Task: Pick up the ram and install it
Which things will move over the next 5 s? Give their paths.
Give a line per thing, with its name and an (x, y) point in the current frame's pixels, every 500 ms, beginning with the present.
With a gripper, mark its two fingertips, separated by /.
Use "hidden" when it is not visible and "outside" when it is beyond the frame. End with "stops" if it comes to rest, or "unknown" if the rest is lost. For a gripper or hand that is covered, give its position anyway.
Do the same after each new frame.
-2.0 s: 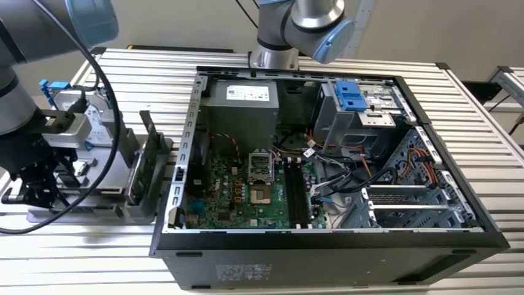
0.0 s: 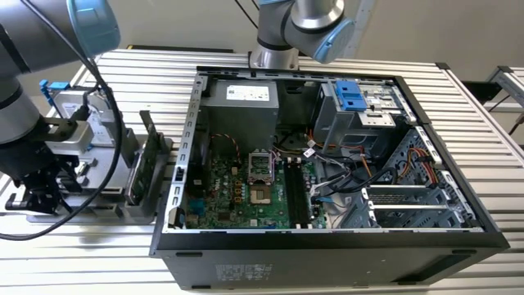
gripper: (56, 224)/(78, 179) (57, 226)/(78, 181) (57, 228)/(78, 183) (57, 230)/(79, 185) (58, 233)/(79, 188) stops

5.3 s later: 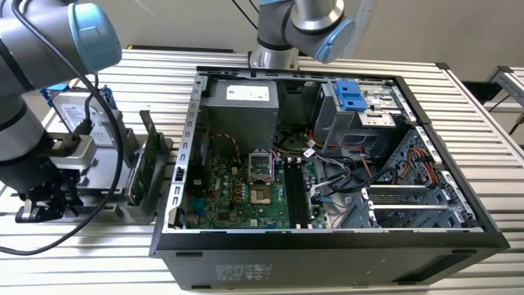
gripper: (61, 233)/(81, 188) (61, 232)/(81, 187) (61, 232)/(81, 187) (75, 212)/(75, 212) (75, 212)/(75, 212) (75, 212)/(75, 212) (75, 212)/(75, 212) (75, 212)/(75, 212) (75, 212)/(75, 212) (73, 210)/(73, 210) (71, 208)/(71, 208)

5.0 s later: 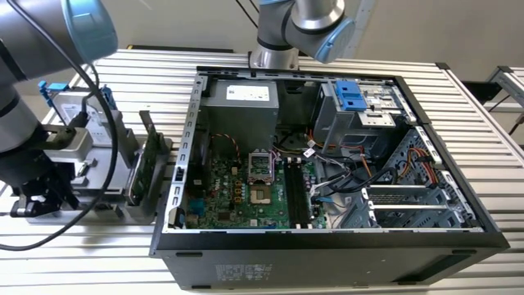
RAM stick: (70, 207) (68, 205) (66, 203) (65, 201) (63, 199) (61, 197) (59, 195) (58, 193) (56, 192) stops
gripper: (71, 208)/(71, 208) (69, 207)/(69, 207) (67, 204)/(67, 204) (65, 202)/(65, 202) (63, 200)/(63, 200) (61, 199)/(61, 199) (60, 197)/(60, 197) (59, 196)/(59, 196) (58, 195)/(58, 195) (56, 193)/(56, 193) (54, 192)/(54, 192)

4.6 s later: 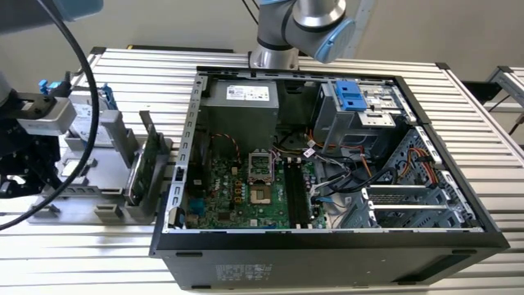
RAM stick: (55, 190) (53, 188) (52, 187) (51, 185) (49, 183) (47, 181) (46, 179) (45, 177) (44, 176) stops
gripper: (56, 193)/(56, 193) (54, 191)/(54, 191) (52, 189)/(52, 189) (50, 187)/(50, 187) (48, 185)/(48, 185) (46, 183)/(46, 183) (44, 181)/(44, 181) (43, 179)/(43, 179) (41, 178)/(41, 178) (39, 176)/(39, 176) (38, 175)/(38, 175)

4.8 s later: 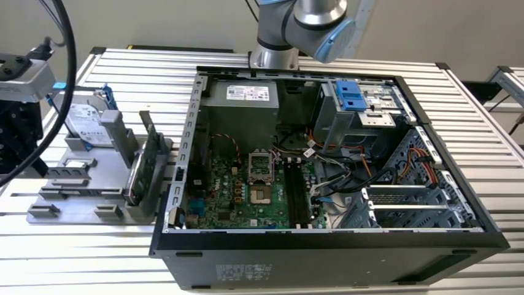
RAM stick: (42, 173) (41, 172) (40, 170) (39, 169) (38, 168) (37, 166) (35, 165) (33, 164) (32, 162) stops
gripper: (38, 175)/(38, 175) (37, 174)/(37, 174) (36, 173)/(36, 173) (34, 171)/(34, 171) (33, 170)/(33, 170) (32, 169)/(32, 169) (31, 167)/(31, 167) (30, 166)/(30, 166) (28, 165)/(28, 165) stops

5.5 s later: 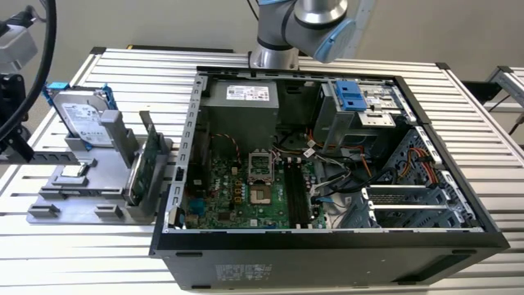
RAM stick: (28, 158) (26, 156) (25, 154) (23, 151) (21, 149) (20, 146) (18, 144) (17, 142) stops
gripper: (24, 160)/(24, 160) (21, 158)/(21, 158) (19, 156)/(19, 156) (17, 153)/(17, 153) (14, 151)/(14, 151) (12, 148)/(12, 148) (10, 146)/(10, 146) (7, 143)/(7, 143) stops

